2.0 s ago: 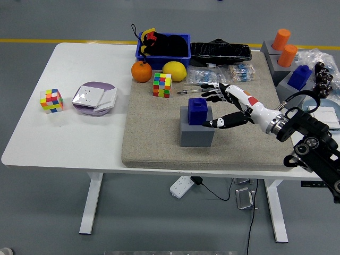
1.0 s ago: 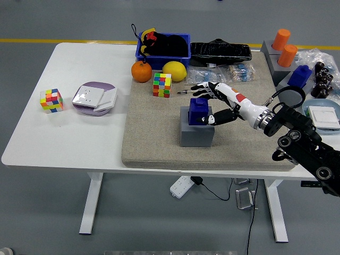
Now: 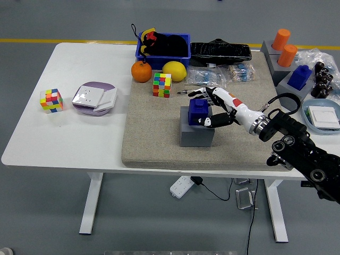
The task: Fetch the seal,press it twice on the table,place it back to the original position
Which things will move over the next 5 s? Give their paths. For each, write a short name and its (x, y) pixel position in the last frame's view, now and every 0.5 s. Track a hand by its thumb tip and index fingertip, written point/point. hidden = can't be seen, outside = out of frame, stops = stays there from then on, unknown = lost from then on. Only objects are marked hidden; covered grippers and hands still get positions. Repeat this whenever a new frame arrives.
blue square seal: (198, 112) (199, 111) (198, 108) (214, 89) (240, 103) (246, 113) (242, 108) (223, 95) (201, 101) (195, 109) (196, 110)
right robot hand: (193, 121)/(188, 95) (193, 117)/(189, 96) (194, 113)/(190, 93) (210, 94)/(206, 74) (235, 106)/(234, 88) (241, 117)/(240, 100) (236, 111)/(236, 93) (219, 100)/(217, 80) (198, 105)/(193, 87) (191, 113)/(187, 96) (191, 113)/(187, 97)

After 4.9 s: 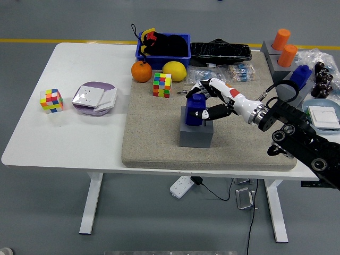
right robot hand: (191, 113)/(186, 97) (193, 114)/(189, 98) (194, 115)/(190, 99) (195, 116)/(191, 101) (195, 118)/(191, 102) (193, 119)/(188, 101) (194, 121)/(185, 89) (204, 116)/(201, 79) (239, 105)/(245, 76) (280, 92)/(288, 78) (297, 88)/(305, 76)

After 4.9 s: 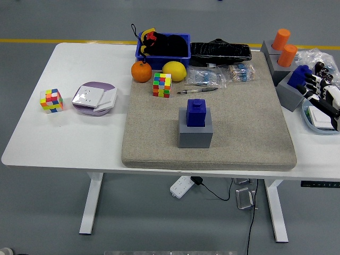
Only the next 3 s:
right robot hand: (297, 87)/(305, 75) (295, 95)/(304, 82) (293, 100)/(302, 87) (292, 101)/(302, 88) (297, 99)/(307, 85) (301, 95)/(311, 81) (300, 92)/(310, 79)

